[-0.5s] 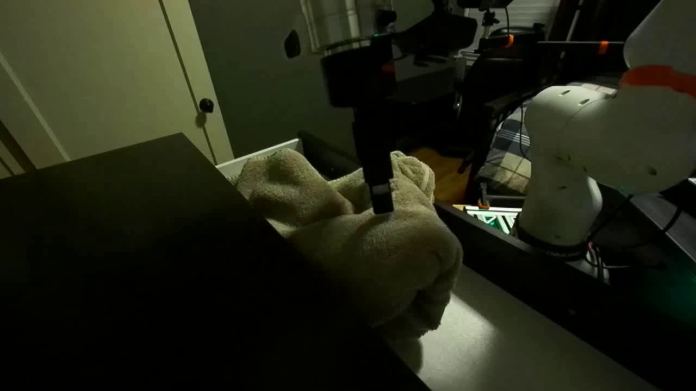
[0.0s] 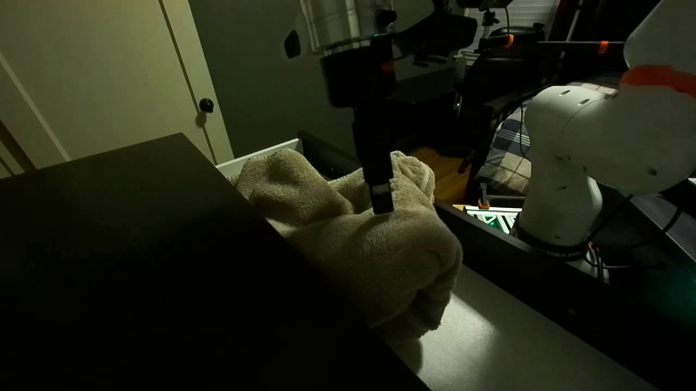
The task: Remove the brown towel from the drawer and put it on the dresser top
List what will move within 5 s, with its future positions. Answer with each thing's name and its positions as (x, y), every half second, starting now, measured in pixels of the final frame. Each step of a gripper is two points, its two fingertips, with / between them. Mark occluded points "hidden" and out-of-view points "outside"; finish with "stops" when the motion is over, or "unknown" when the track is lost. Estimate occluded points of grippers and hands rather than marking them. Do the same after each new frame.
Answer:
brown towel: (350, 238) (350, 238) (350, 238) (348, 238) (343, 241) (340, 242) (342, 237) (344, 224) (322, 153) (315, 143) (285, 119)
gripper: (377, 184)/(384, 210) (373, 167)/(396, 203) (391, 179)/(441, 235) (393, 210)/(452, 266) (374, 226)/(427, 277) (345, 230)/(385, 280) (357, 232)/(370, 253) (362, 194)/(366, 201) (301, 83)/(300, 88) (288, 58)/(286, 63) (259, 34)/(257, 39)

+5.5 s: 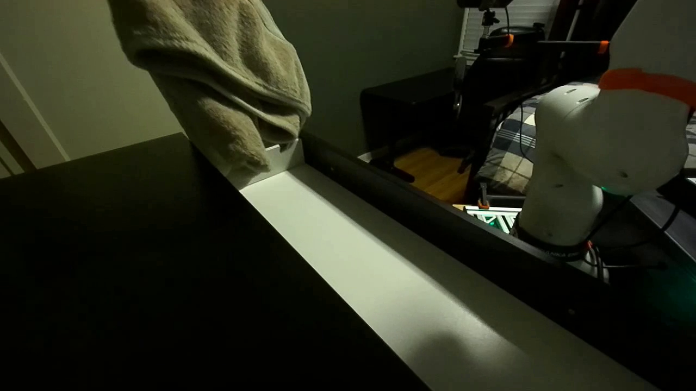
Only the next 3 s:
brown towel: (210, 50) (69, 56) (22, 109) (42, 125) (67, 155) (86, 165) (89, 165)
gripper: outside outside outside outside outside (81, 13)/(32, 22) outside

